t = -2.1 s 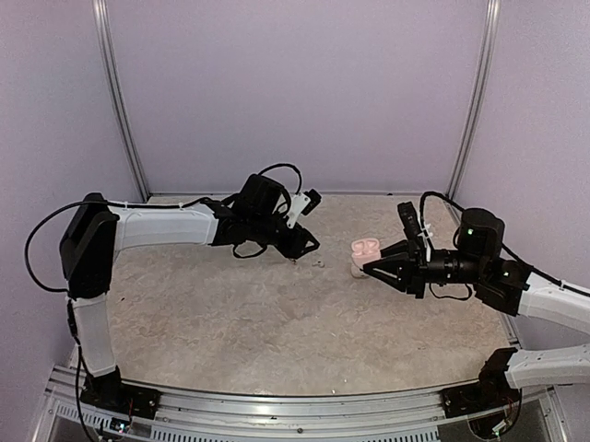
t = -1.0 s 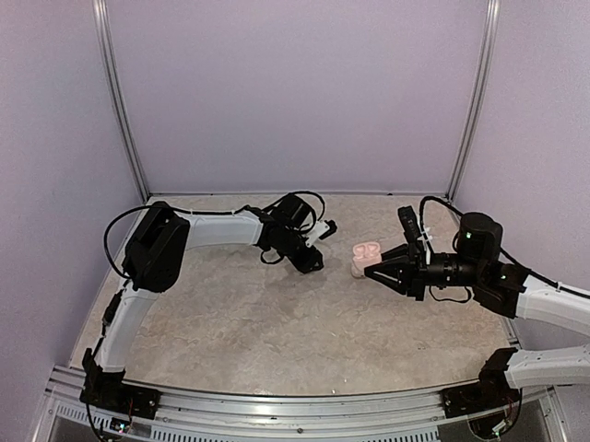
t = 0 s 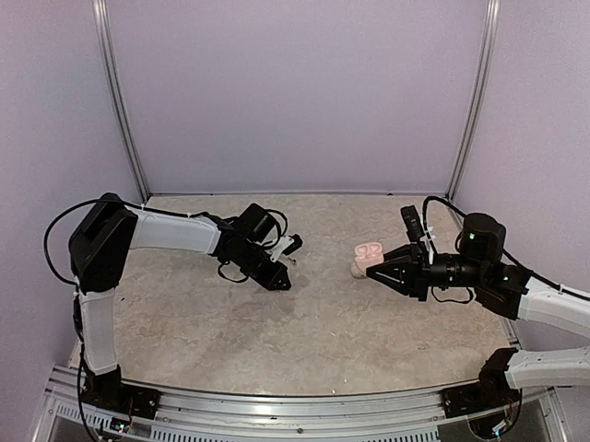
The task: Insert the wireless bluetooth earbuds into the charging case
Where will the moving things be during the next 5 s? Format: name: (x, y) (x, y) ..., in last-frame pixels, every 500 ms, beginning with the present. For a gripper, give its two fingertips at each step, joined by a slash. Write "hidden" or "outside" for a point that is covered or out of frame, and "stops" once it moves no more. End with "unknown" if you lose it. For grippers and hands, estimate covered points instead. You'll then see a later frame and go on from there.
pink charging case: (368, 259) (369, 259) (366, 260) (365, 261) (364, 262) (364, 263) (362, 264) (351, 269) (341, 275) (332, 280) (327, 280)
white earbud: hidden hidden hidden hidden (247, 335) (246, 332) (259, 288) (282, 252) (304, 254) (325, 268) (334, 274)
robot's left gripper: (285, 285)/(288, 287) (266, 297)/(269, 298) (251, 325)/(255, 327) (249, 328)/(255, 333) (247, 328)/(252, 333) (248, 325)/(252, 328) (262, 277)/(265, 279) (278, 229)/(282, 233) (318, 253)/(321, 259) (331, 270)/(334, 276) (328, 266)/(331, 272)
robot's right gripper: (368, 270)/(369, 265) (369, 271)/(370, 265) (367, 273)/(367, 268) (365, 275)/(366, 270) (365, 276)/(366, 270) (365, 277)/(365, 271) (363, 278)/(364, 272) (354, 286)/(354, 279) (331, 295)/(331, 285) (326, 297)/(326, 287) (326, 295)/(326, 285)

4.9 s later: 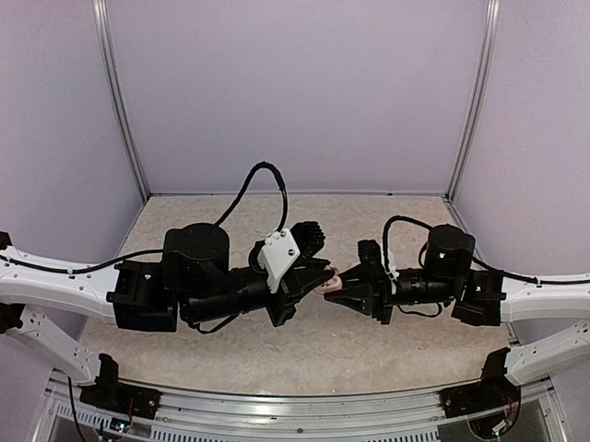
pink charging case: (327, 281) (328, 277) (328, 277) (328, 279) (329, 279) (329, 279) (330, 277) (331, 272) (331, 267) (345, 263) (366, 252)
white earbud: (334, 274) (333, 273) (333, 273) (335, 275) (335, 277) (336, 278) (336, 277) (337, 272) (337, 268) (350, 263) (372, 251)
robot's left gripper: (328, 266)/(331, 272) (326, 264)/(329, 270) (325, 263)/(328, 269) (328, 267)/(332, 274) (329, 269)/(332, 275) (331, 272)/(334, 278) (330, 272)/(335, 280) (329, 272)/(336, 286) (314, 269)/(325, 288) (278, 225)/(295, 242) (266, 225)/(282, 233)
robot's right gripper: (326, 296)/(326, 285) (326, 292)/(327, 281) (326, 292)/(327, 281) (326, 293)/(327, 283) (326, 294)/(327, 284) (327, 293)/(328, 283) (328, 292)/(329, 283) (329, 288)/(330, 279) (330, 285)/(331, 275) (343, 277)/(345, 268) (364, 265)/(366, 257)

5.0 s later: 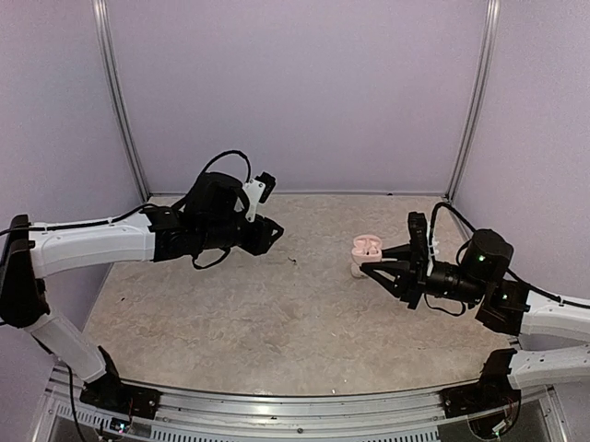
white earbud: (372, 250) (372, 253) (372, 255) (372, 256) (372, 255) (372, 255) (371, 256) (371, 257) (370, 259) stops
robot's left gripper: (266, 225)/(282, 233) (288, 247)/(304, 256) (297, 246)/(311, 254) (292, 256)/(306, 263) (286, 268)/(298, 273) (285, 247)/(296, 253) (292, 261)/(300, 266) (291, 266)/(294, 267) (264, 307)/(267, 309) (249, 342)/(253, 345) (245, 340)/(251, 347)
robot's right gripper: (364, 265)/(366, 257) (365, 268)/(367, 260) (363, 270)/(365, 263) (363, 270)/(365, 263) (364, 270)/(366, 263) (364, 270)/(366, 263) (363, 271)/(365, 264) (363, 271)/(365, 264) (363, 273)/(365, 265) stops

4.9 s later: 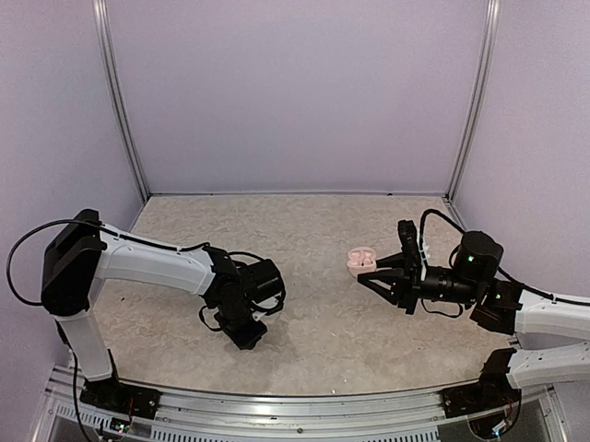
pink charging case: (361, 262) (361, 261) (361, 260) (360, 252) (355, 257) (346, 264) (347, 259) (345, 258) (343, 255) (341, 250) (341, 247)
white earbud: (368, 262) (368, 261) (368, 260) (366, 252) (362, 257) (353, 264) (355, 259) (353, 257) (351, 253) (348, 249) (348, 244)
white earbud: hidden hidden (254, 313) (282, 246) (317, 241) (342, 251) (340, 252) (337, 251) (336, 248) (336, 242) (337, 240)
robot's left gripper: (245, 340)/(252, 347) (246, 341)/(249, 345) (258, 313)/(260, 315) (274, 228)/(275, 229) (313, 231)/(314, 232) (338, 243)/(338, 244) (336, 242)/(337, 243) (336, 240)/(336, 241) (337, 237)/(337, 238) (335, 230)/(336, 230) (336, 229)/(337, 230)
robot's right gripper: (360, 276)/(362, 269) (360, 276)/(362, 269) (360, 275)/(362, 267) (358, 265)/(359, 257) (353, 273)/(353, 263) (344, 283)/(343, 272) (345, 277)/(343, 268) (343, 277)/(341, 268) (341, 270)/(339, 262) (337, 267)/(337, 260) (337, 263)/(336, 255)

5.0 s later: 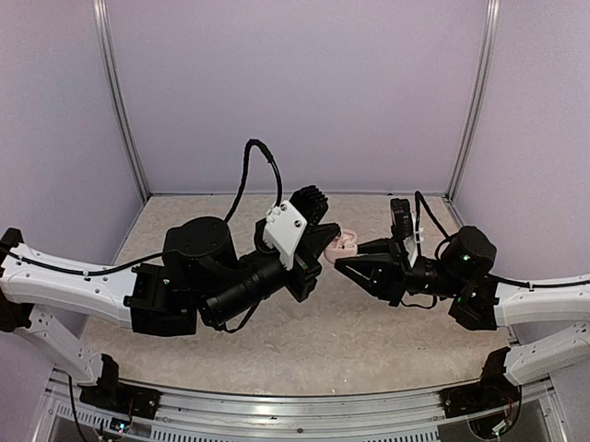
white earbud: (348, 244) (353, 240) (353, 240) (349, 245) (348, 249) (347, 253) stops
white earbud: (337, 239) (339, 235) (338, 234) (336, 237) (332, 242) (329, 247) (327, 252) stops
robot's left gripper: (337, 229)/(337, 230) (338, 228)/(339, 229) (332, 232)/(333, 233) (333, 241)/(334, 242) (330, 248)/(331, 249) (330, 255)/(331, 255) (324, 252)/(329, 259) (309, 237)/(323, 255) (318, 251)/(324, 263) (321, 256)/(328, 269) (307, 236)/(318, 256)
robot's right gripper: (337, 263)/(336, 255) (337, 260)/(337, 253) (343, 255)/(343, 247) (336, 263)/(337, 255) (336, 268)/(336, 259) stops

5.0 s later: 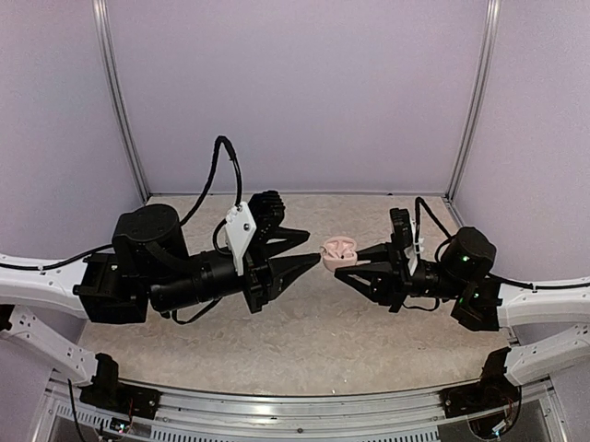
pink charging case: (339, 254) (339, 255) (340, 257) (341, 258) (340, 259) (339, 260) (338, 265) (337, 266) (336, 269) stops
white earbud: (348, 254) (348, 255) (348, 257) (349, 258) (349, 260) (348, 261) (346, 265) (345, 266) (345, 268) stops
white earbud: (324, 251) (325, 251) (325, 253) (327, 255) (328, 257) (330, 258) (331, 262) (330, 262) (329, 267) (330, 268) (329, 272)
robot's left gripper: (307, 236)/(318, 256) (307, 231)/(317, 246) (311, 235)/(318, 246) (318, 245)/(323, 254) (321, 252)/(324, 256) (324, 254)/(326, 259) (326, 259)/(328, 264) (324, 253)/(330, 269) (316, 245)/(323, 260) (322, 254)/(326, 270) (315, 250)/(321, 269)
robot's right gripper: (336, 272)/(336, 263) (337, 272)/(336, 263) (338, 275)/(337, 266) (338, 276)/(337, 267) (338, 278)/(336, 268) (337, 279)/(335, 269) (335, 285)/(333, 276) (334, 285)/(332, 276) (334, 287)/(332, 278) stops

